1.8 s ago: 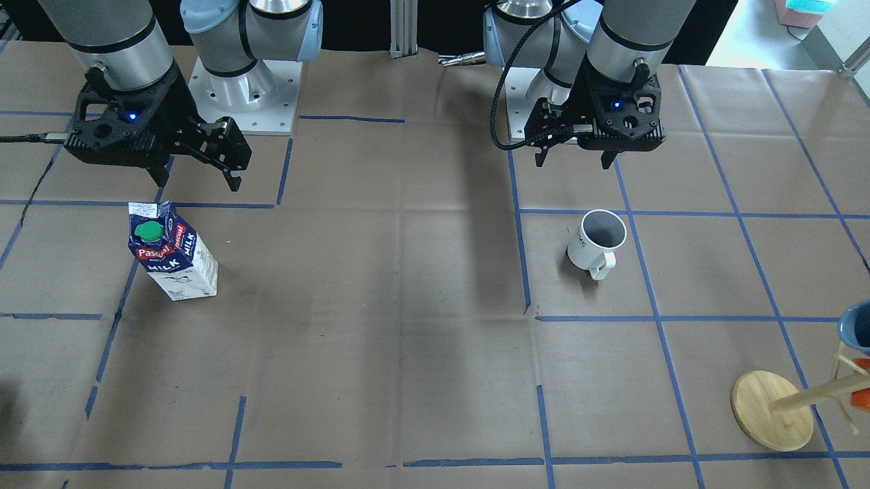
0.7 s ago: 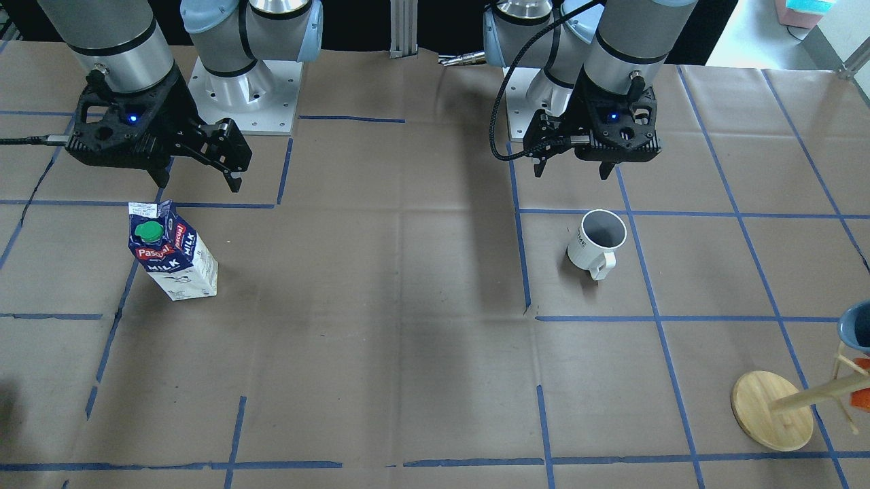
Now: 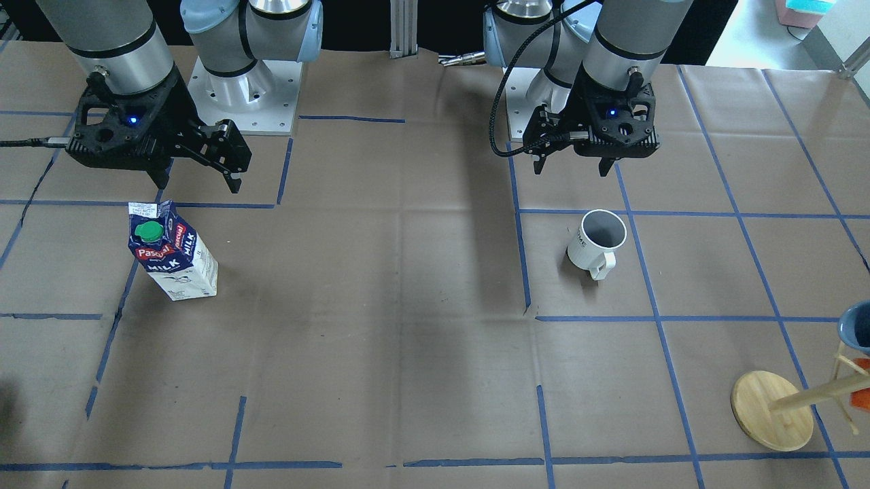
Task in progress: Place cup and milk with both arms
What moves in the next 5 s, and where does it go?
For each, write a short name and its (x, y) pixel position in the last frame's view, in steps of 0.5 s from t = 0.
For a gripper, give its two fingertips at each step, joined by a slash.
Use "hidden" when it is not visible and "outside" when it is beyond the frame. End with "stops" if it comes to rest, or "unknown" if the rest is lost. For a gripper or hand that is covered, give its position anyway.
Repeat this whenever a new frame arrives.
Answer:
white mug: (597, 243) (597, 243) (597, 243) (597, 243) (597, 243) (597, 243) (597, 243) (571, 267) (543, 292) (516, 317) (447, 354)
robot's left gripper: (599, 172)/(539, 170) (602, 173)/(543, 171) (628, 188)/(574, 186) (663, 210)/(614, 206) (666, 224)/(620, 220) (659, 233)/(614, 229) (644, 236)/(608, 234) (623, 236)/(618, 236) (601, 250)/(599, 250) (548, 306)/(546, 306) (473, 353)/(471, 353)

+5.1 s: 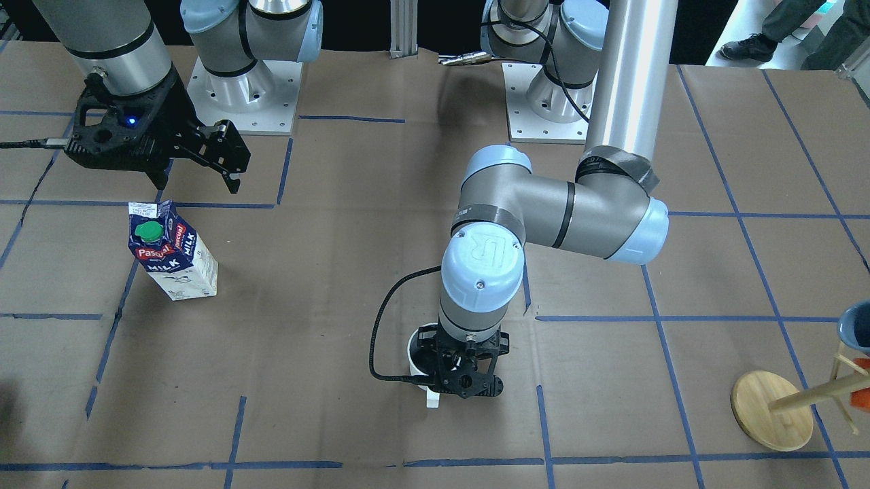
blue and white milk carton with green cap: (173, 254) (173, 254) (173, 254) (173, 254) (173, 254) (173, 254) (173, 254) (173, 254) (169, 256) (162, 260) (213, 285)
robot's left gripper: (464, 356)/(462, 356) (447, 359)/(445, 359) (460, 359)/(435, 357) (489, 327)/(430, 322) (551, 193)/(484, 190) (579, 117)/(512, 116) (604, 125)/(542, 123) (608, 135)/(546, 133) stops
robot's right gripper: (233, 188)/(167, 185) (233, 189)/(166, 185) (226, 191)/(160, 187) (149, 196)/(81, 192) (150, 195)/(86, 195) (172, 205)/(113, 207) (177, 226)/(118, 230) (182, 238)/(124, 242) (175, 243)/(137, 245) (161, 244)/(131, 246) (136, 241)/(102, 243)

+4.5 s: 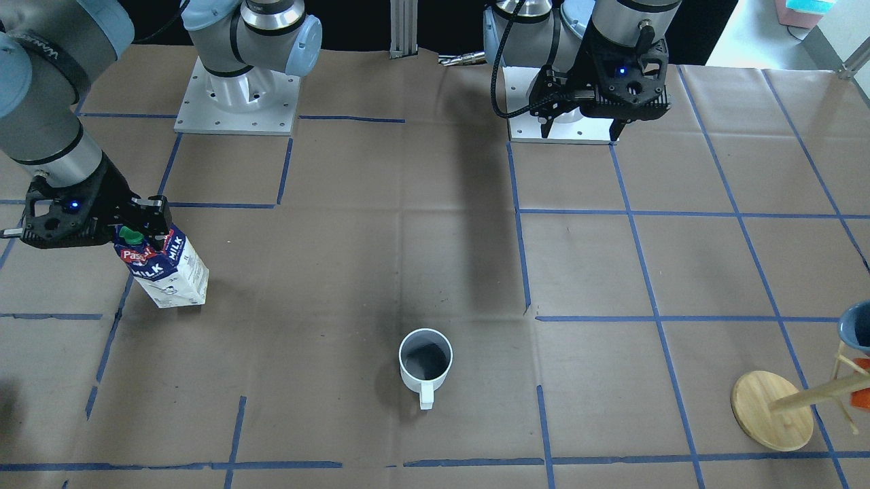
blue and white milk carton with green cap: (162, 261) (218, 287) (274, 313) (330, 339) (353, 348) (368, 357) (367, 364) stops
robot's right gripper: (159, 244)/(129, 246) (137, 243)/(103, 245) (246, 296)/(211, 297) (350, 337)/(317, 334) (370, 352)/(339, 348) (385, 352)/(347, 347) (386, 346)/(323, 338) (302, 273)/(233, 270) (236, 192)/(171, 189) (235, 177)/(171, 174) (236, 177)/(173, 174)

